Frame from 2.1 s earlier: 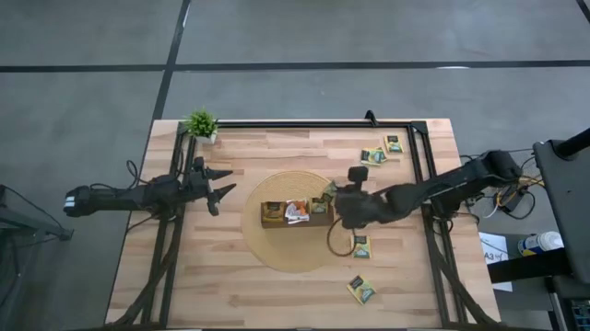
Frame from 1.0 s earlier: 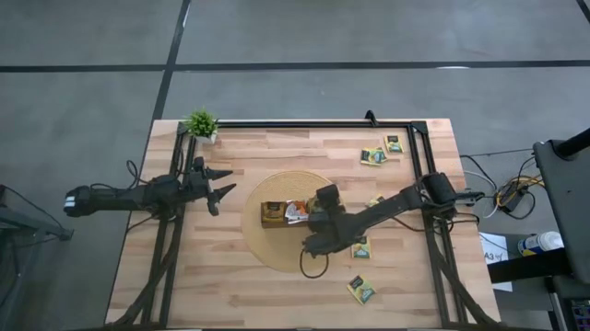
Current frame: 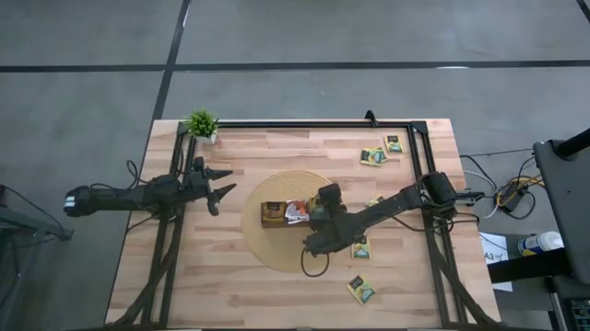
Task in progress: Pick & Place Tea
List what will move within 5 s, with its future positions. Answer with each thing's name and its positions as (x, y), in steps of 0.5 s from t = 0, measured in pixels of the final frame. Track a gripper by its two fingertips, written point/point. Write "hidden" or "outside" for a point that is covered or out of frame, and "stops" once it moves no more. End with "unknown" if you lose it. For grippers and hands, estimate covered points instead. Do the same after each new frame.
yellow-green tea bag: (317, 202) (321, 192) (323, 190) (323, 190) (323, 190) (323, 190) (323, 189) (323, 187) (323, 185) (325, 178) (321, 174)
robot's right gripper: (328, 194)/(328, 194) (328, 194)/(327, 189) (328, 190)/(328, 185) (351, 178)/(355, 173) (344, 179)/(349, 171) (340, 177)/(343, 170) (333, 181)/(334, 175) (328, 187)/(328, 181) (328, 183)/(329, 179) (329, 173)/(329, 173) (327, 169)/(327, 169)

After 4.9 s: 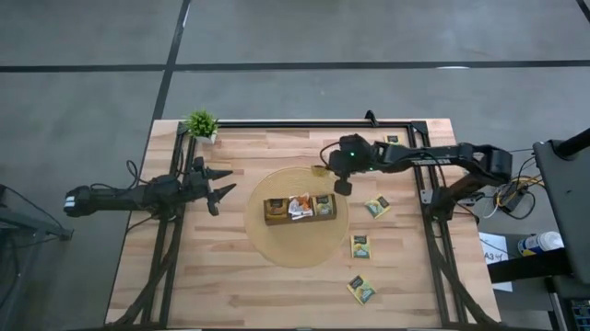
yellow-green tea bag: (321, 171) (322, 188) (323, 204) stops
robot's right gripper: (326, 169)/(326, 169) (330, 184)/(330, 184) (329, 202)/(329, 202) (328, 203)/(328, 203) (331, 202)/(331, 194) (340, 184)/(343, 173) (367, 169)/(375, 162) (374, 167)/(383, 165) (374, 163)/(383, 163) (376, 160)/(384, 159) (362, 159)/(369, 155)

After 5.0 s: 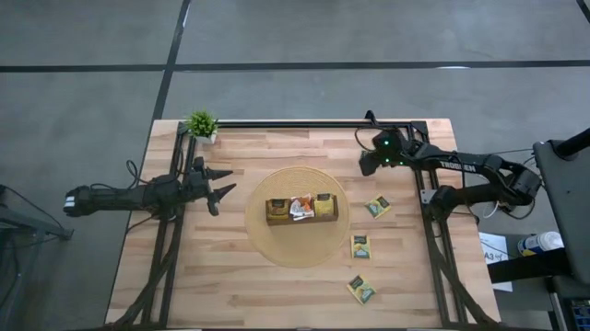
yellow-green tea bag: (371, 157) hidden hidden hidden hidden hidden (356, 159) (350, 170) (343, 184) (335, 192) (324, 199)
robot's right gripper: (362, 159)/(369, 155) (365, 163)/(369, 156) (363, 163)/(366, 158) (359, 169)/(363, 160) (361, 166)/(366, 156) (363, 162)/(364, 161) (352, 157)/(352, 157) (348, 166)/(348, 166) (352, 183)/(352, 183) (341, 190)/(341, 190) (329, 200)/(329, 200)

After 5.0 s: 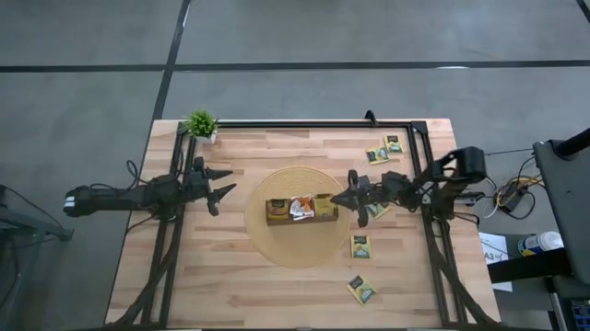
yellow-green tea bag: (324, 199) (319, 201) (320, 202) (320, 203) (321, 204) (321, 204) (321, 204) (321, 204) (321, 204) (320, 204) (314, 206)
yellow-green tea bag: (377, 207) (377, 207) (377, 207) (377, 207) (377, 207) (377, 207) hidden hidden hidden (341, 197) (327, 202)
robot's right gripper: (329, 200)/(329, 200) (323, 204)/(323, 204) (329, 205)/(329, 205) (331, 205)/(331, 197) (332, 195)/(333, 184) (351, 206)/(354, 198) (366, 216)/(371, 209) (371, 217)/(376, 212) (364, 205)/(364, 205) (347, 204)/(347, 204) (327, 211)/(327, 211)

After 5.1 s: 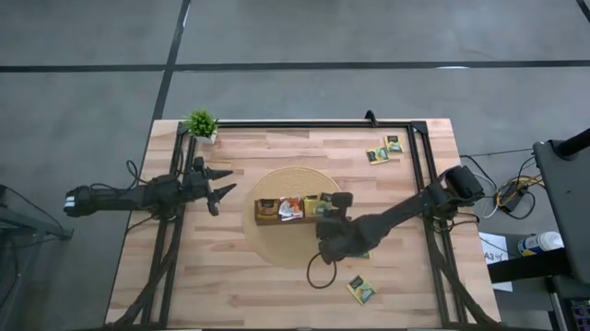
robot's right gripper: (325, 211)/(325, 211) (319, 210)/(319, 210) (316, 209)/(316, 208) (318, 211)/(319, 205) (315, 217)/(317, 206) (315, 212)/(317, 202) (320, 212)/(321, 202) (321, 213)/(322, 203) (338, 200)/(341, 191) (375, 166)/(382, 162) (385, 157)/(393, 156)

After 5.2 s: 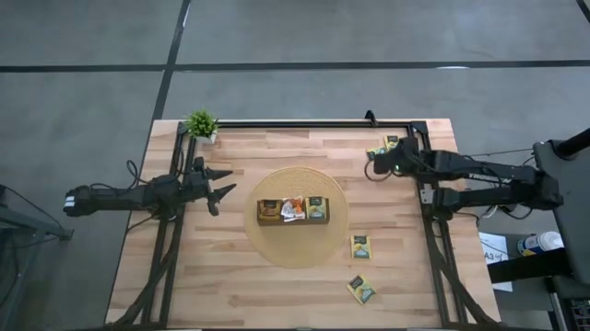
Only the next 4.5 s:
yellow-green tea bag: (377, 155) (377, 155) (377, 155) (377, 155) (377, 155) (377, 155) hidden hidden hidden (331, 200)
robot's right gripper: (388, 155)/(395, 155) (380, 154)/(387, 152) (369, 158)/(376, 156) (364, 158)/(370, 155) (363, 162)/(369, 159) (362, 163)/(367, 160) (364, 160)/(364, 160) (350, 158)/(350, 158) (334, 180)/(334, 180) (334, 199)/(334, 199)

